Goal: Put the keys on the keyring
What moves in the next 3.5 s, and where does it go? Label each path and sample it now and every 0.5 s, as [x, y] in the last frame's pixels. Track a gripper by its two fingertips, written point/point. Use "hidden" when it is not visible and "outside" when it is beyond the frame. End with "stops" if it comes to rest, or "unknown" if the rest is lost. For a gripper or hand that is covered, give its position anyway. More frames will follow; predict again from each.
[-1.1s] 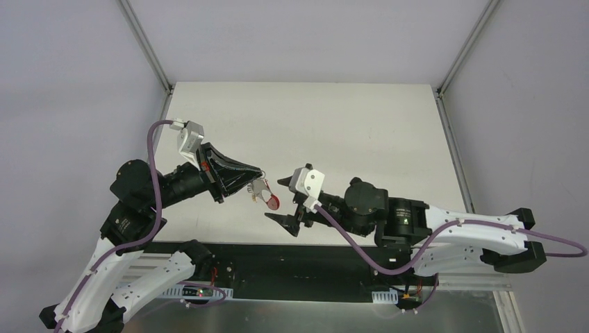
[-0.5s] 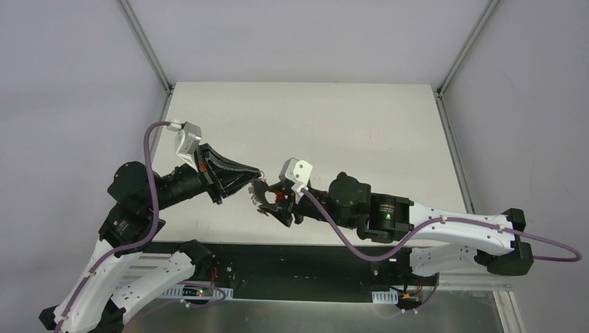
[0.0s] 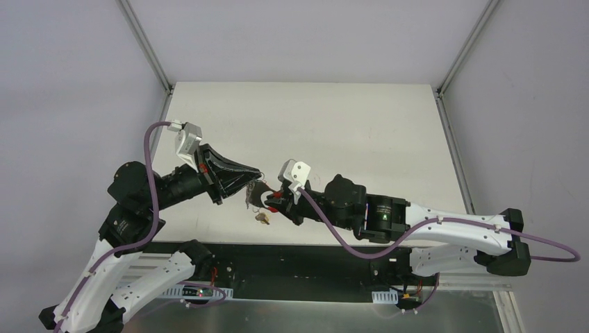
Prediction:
metal keyring holder with red handle: [263, 195] [272, 192] [287, 183] [299, 165] [300, 169] [302, 171] stops
yellow-tagged key: [262, 218] hidden [288, 208] [295, 193] [290, 192] [286, 190] [282, 189] [281, 189]
robot's left gripper: [261, 170]/[261, 171] [257, 160]/[259, 163] [243, 148]/[254, 153] [236, 156]/[253, 164] [230, 161]/[254, 174] [236, 161]/[261, 173] [236, 162]/[261, 174] [227, 156]/[255, 165]
robot's right gripper: [265, 200]/[266, 199] [273, 200]/[274, 199] [291, 187]/[292, 186] [304, 168]/[304, 168] [303, 169]/[304, 170] [302, 168]/[306, 171] [303, 161]/[321, 172] [335, 149]/[360, 158]

